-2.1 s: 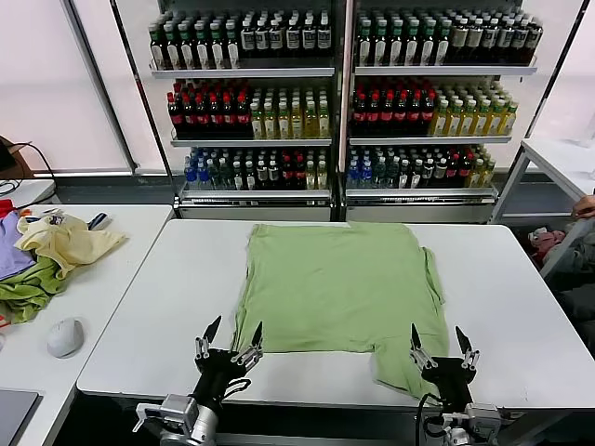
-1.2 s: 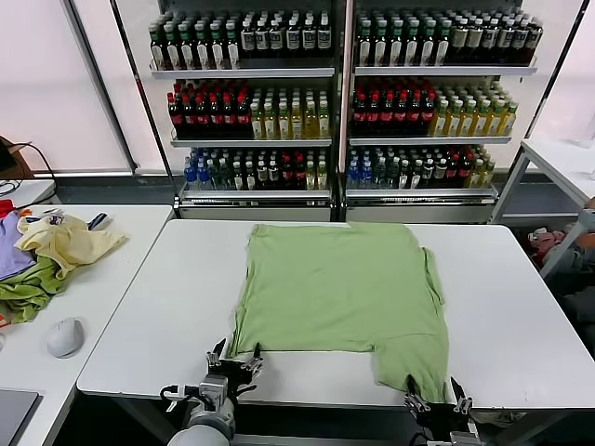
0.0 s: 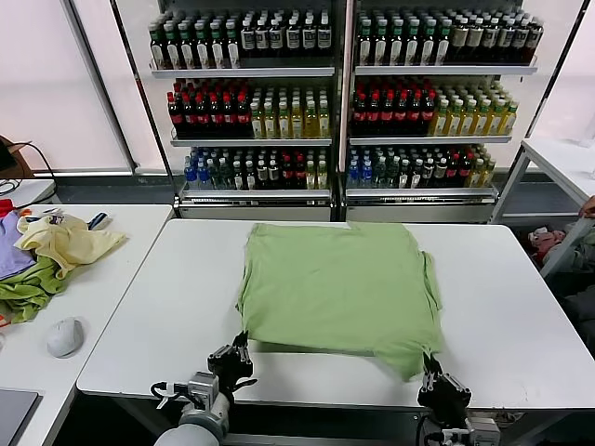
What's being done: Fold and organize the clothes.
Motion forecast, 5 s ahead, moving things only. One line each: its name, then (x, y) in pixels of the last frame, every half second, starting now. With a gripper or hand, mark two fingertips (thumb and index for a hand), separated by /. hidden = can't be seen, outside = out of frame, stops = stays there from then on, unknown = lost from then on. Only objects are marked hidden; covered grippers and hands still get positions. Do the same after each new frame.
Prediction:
light green shirt: (341, 291) (340, 278) (339, 272) (338, 268) (338, 268) (338, 268) (338, 269) (340, 278) (340, 302) (335, 314) (334, 316)
human hand: (583, 208)/(583, 216) (593, 173)/(578, 196) (585, 162)/(562, 192) (588, 158)/(557, 189) (589, 167)/(561, 196) (581, 172)/(556, 205) (582, 176)/(558, 211) outside outside (593, 175)/(583, 195) (576, 153)/(552, 180)
robot's left gripper: (242, 329)/(244, 329) (245, 305)/(247, 305) (251, 287)/(253, 287) (248, 277)/(254, 278) (231, 279)/(257, 282) (238, 288)/(263, 291) (248, 293)/(253, 293) (247, 300)/(250, 301) (240, 332)/(243, 332) (219, 336)/(236, 338) (214, 297)/(249, 300)
robot's right gripper: (432, 344)/(428, 344) (425, 304)/(422, 304) (417, 280)/(414, 280) (410, 273)/(399, 274) (442, 282)/(410, 284) (442, 300)/(418, 300) (428, 307)/(423, 307) (431, 318)/(427, 318) (441, 342)/(434, 342) (464, 321)/(430, 323) (438, 270)/(402, 272)

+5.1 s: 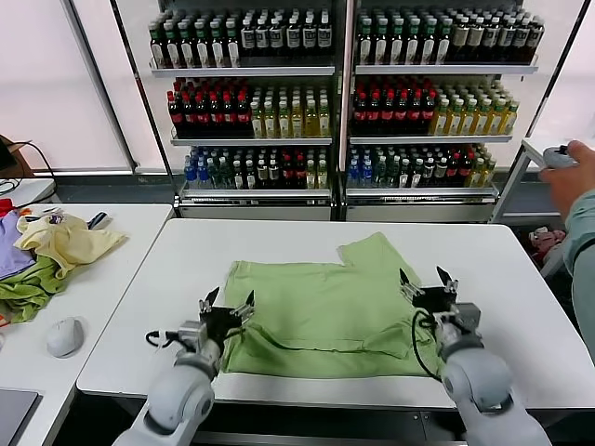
light green shirt: (334, 316) (334, 316) (333, 315) (331, 311) (329, 309) (329, 313) (328, 321) (327, 329) (327, 329) (305, 327) (277, 325)
human hand: (570, 145)/(540, 175) (550, 150)/(526, 182) (546, 157)/(526, 190) (547, 159)/(528, 192) (575, 144)/(549, 178) (592, 158)/(567, 188) (593, 176)/(567, 205) (588, 185)/(558, 214) (568, 203)/(542, 235) (549, 185)/(521, 218) (531, 157)/(500, 191)
robot's left gripper: (218, 287)/(252, 289) (221, 264)/(252, 266) (226, 266)/(251, 268) (236, 270)/(244, 270) (236, 266)/(238, 266) (236, 265)/(238, 265) (233, 298)/(235, 298) (225, 310)/(242, 313) (203, 317)/(238, 317) (208, 328)/(226, 327) (183, 320)/(186, 319)
robot's right gripper: (428, 261)/(393, 263) (406, 237)/(377, 239) (394, 244)/(373, 245) (383, 249)/(378, 249) (384, 240)/(382, 240) (395, 243)/(393, 243) (414, 280)/(411, 280) (419, 297)/(401, 298) (436, 305)/(399, 307) stops

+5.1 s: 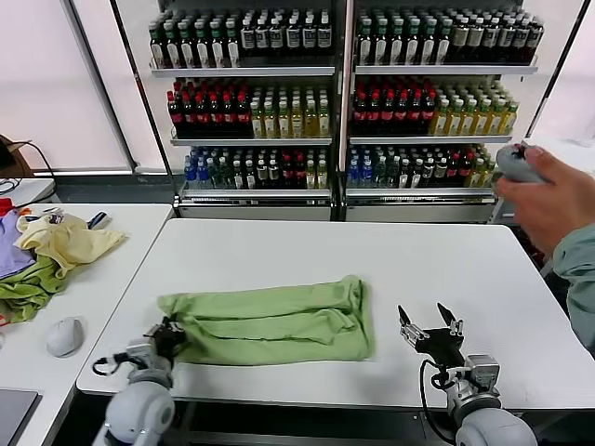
light green shirt: (271, 324) (225, 314) (259, 314) (262, 315) (265, 317) (268, 318) (264, 317) (264, 317) (229, 309) (158, 291) (209, 288)
human hand: (527, 151)/(496, 186) (586, 155)/(589, 182) outside outside outside (561, 191)/(532, 220) (544, 197)/(532, 232) (529, 190)/(531, 222) (525, 141)/(517, 177) (589, 134)/(566, 173) outside
robot's left gripper: (167, 312)/(170, 311) (144, 276)/(147, 275) (239, 277)/(242, 276) (277, 286)/(291, 283) (248, 282)/(275, 273) (198, 303)/(232, 301) (203, 311)/(222, 311) (217, 315)/(219, 315) (194, 292)/(196, 291) (136, 250)/(138, 249) (239, 271)/(241, 271)
robot's right gripper: (438, 307)/(399, 310) (434, 308)/(395, 310) (433, 309)/(394, 311) (430, 308)/(392, 311) (423, 305)/(386, 308) (424, 304)/(387, 306) (425, 303)/(388, 305) (426, 302)/(388, 304) (428, 299)/(390, 301) (424, 296)/(386, 298) (430, 298)/(391, 298)

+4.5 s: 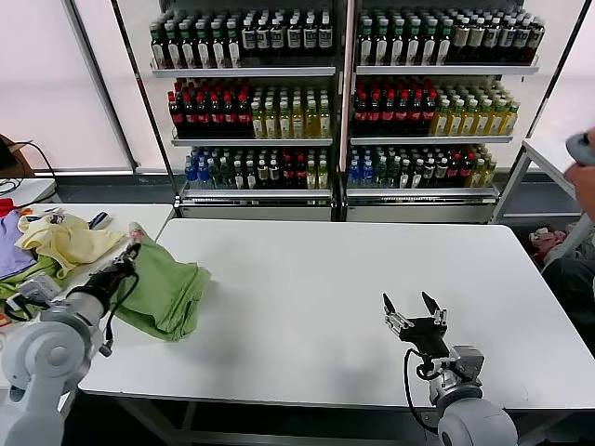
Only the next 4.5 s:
light green shirt: (158, 291) (209, 288) (274, 290) (289, 291) (289, 291) (289, 291) (305, 288) (328, 283) (337, 281) (337, 281)
human hand: (589, 134)/(566, 173) outside outside outside (593, 163)/(582, 183) (593, 165)/(583, 185) (593, 168)/(584, 187) (593, 169)/(586, 188) outside outside
robot's left gripper: (136, 250)/(138, 249) (239, 271)/(241, 271) (323, 275)/(326, 276) (346, 266)/(369, 271) (259, 258)/(295, 260) (214, 271)/(252, 270) (203, 277)/(241, 276) (203, 279)/(242, 278) (212, 281)/(252, 282) (221, 292)/(262, 294)
robot's right gripper: (424, 296)/(386, 298) (430, 298)/(391, 298) (435, 295)/(396, 295) (428, 291)/(390, 291) (381, 285)/(346, 287) (352, 283)/(328, 285) (355, 279)/(350, 280) (382, 261)/(379, 262) (423, 261)/(399, 263) (453, 285)/(412, 286)

